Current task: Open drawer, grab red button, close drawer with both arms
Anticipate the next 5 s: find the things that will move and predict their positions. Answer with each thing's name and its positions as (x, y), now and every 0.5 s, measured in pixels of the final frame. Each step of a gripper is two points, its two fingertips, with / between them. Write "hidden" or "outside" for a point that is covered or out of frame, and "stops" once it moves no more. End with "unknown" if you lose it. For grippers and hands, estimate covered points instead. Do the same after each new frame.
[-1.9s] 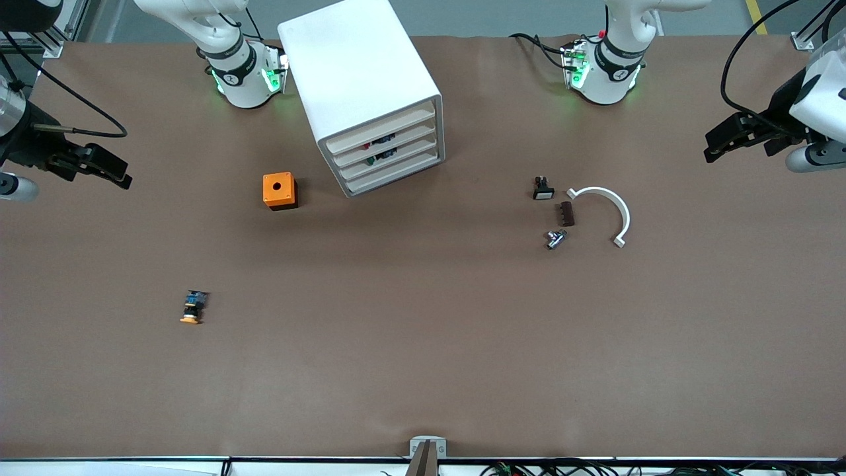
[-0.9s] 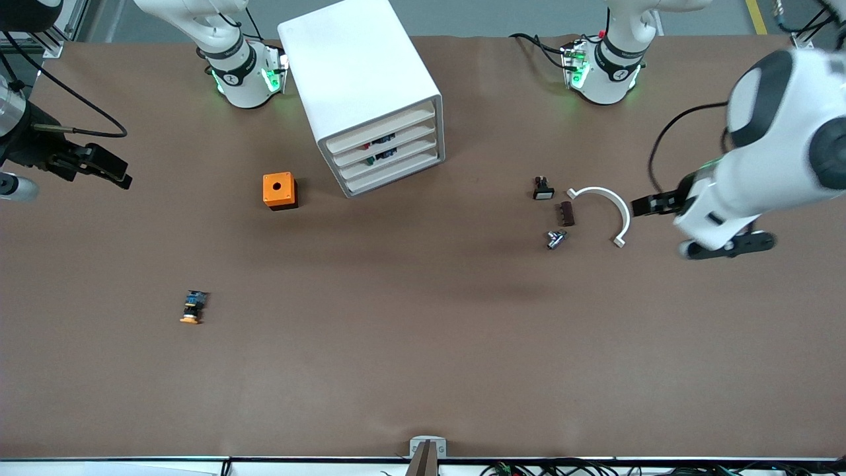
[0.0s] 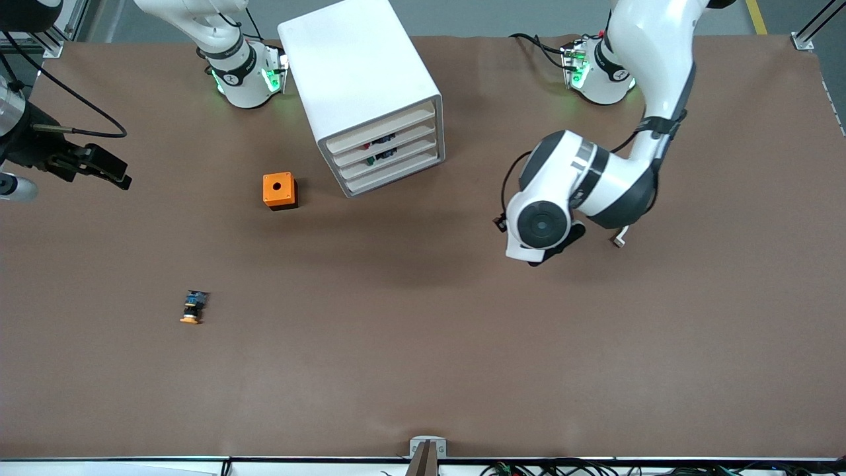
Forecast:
white drawer: (369, 115) (369, 115) (369, 115) (369, 115) (375, 127) (381, 139) (387, 152) (394, 164) stops
red push button: (378, 140) (378, 140) (378, 140) (378, 140) (384, 153) (390, 166) (396, 179) (403, 192) stops
robot's left gripper: (506, 213)/(538, 189) (468, 195)/(483, 163) (437, 178)/(442, 146) (412, 160)/(411, 138) (405, 142)/(402, 131) (408, 152)/(408, 148) (423, 184)/(422, 180) (436, 211)/(435, 191) (485, 249)/(489, 218) (517, 267)/(526, 231) (555, 267)/(577, 236)
robot's right gripper: (76, 177)/(127, 185) (76, 178)/(127, 185) (78, 171)/(130, 179) (83, 167)/(134, 174) (85, 167)/(136, 174) (89, 166)/(140, 176) (160, 171)/(201, 192) (274, 177)/(308, 204) (358, 179)/(385, 207) (387, 174)/(412, 199) (394, 173)/(418, 197)

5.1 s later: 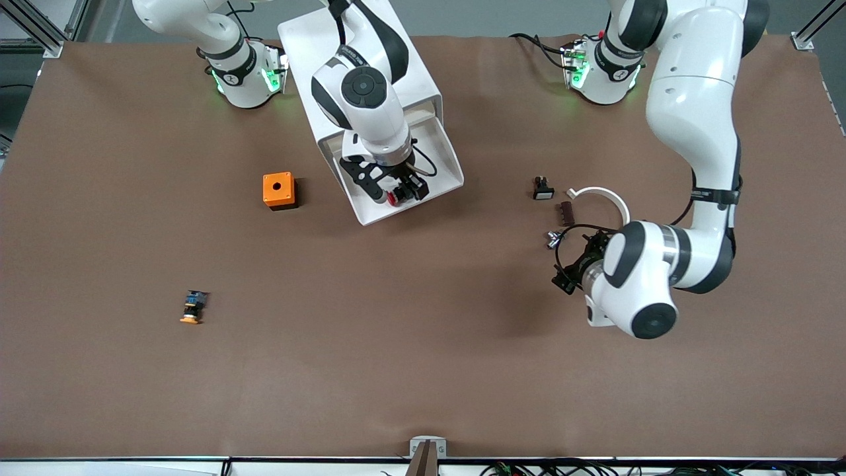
white drawer: (394, 164) (394, 164) (394, 164) (394, 164) (394, 164) (394, 164) (394, 164) (391, 159) (382, 142) (372, 121) (369, 116)
red push button: (403, 192) (398, 198) (354, 228) (284, 276) (240, 303) (235, 306) stops
robot's left gripper: (558, 266)/(583, 238) (532, 258)/(565, 236) (511, 274)/(545, 253) (482, 276)/(519, 263) (448, 277)/(483, 265) (418, 256)/(452, 246) (416, 231)/(450, 219) (407, 213)/(441, 203) (393, 196)/(427, 186) (380, 174)/(415, 167) (378, 168)/(412, 161)
robot's right gripper: (398, 176)/(419, 196) (403, 186)/(413, 196) (356, 217)/(370, 227) (280, 264)/(296, 269) (236, 292)/(251, 294) (222, 300)/(237, 301) (223, 299)/(237, 300) (214, 300)/(238, 302) (182, 303)/(217, 305) (124, 276)/(167, 277) (65, 225)/(115, 226)

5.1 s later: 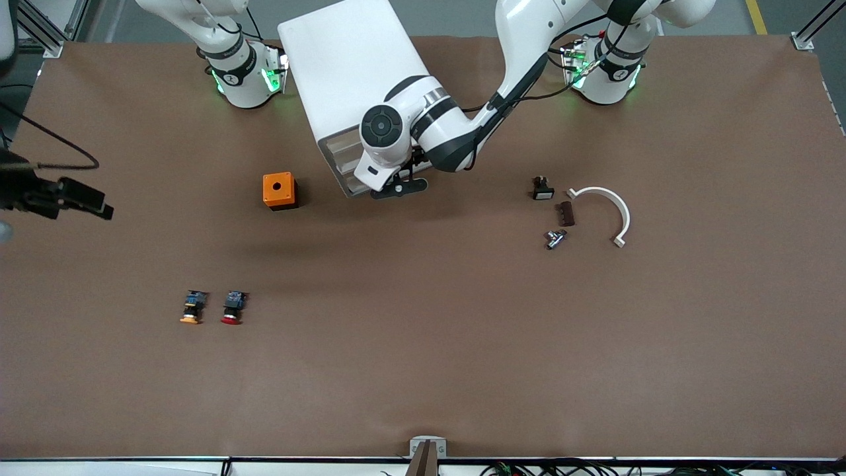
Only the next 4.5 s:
robot's left gripper: (379, 169)/(413, 162) (435, 238)/(470, 223) (526, 286)/(563, 264) (611, 285)/(654, 266) (666, 245)/(718, 232) (705, 198)/(763, 191) (697, 160)/(754, 156) (687, 148)/(742, 144) (700, 147)/(755, 142) (707, 149)/(762, 144)
robot's right gripper: (60, 214)/(110, 215) (55, 187)/(106, 188) (49, 185)/(101, 187) stops

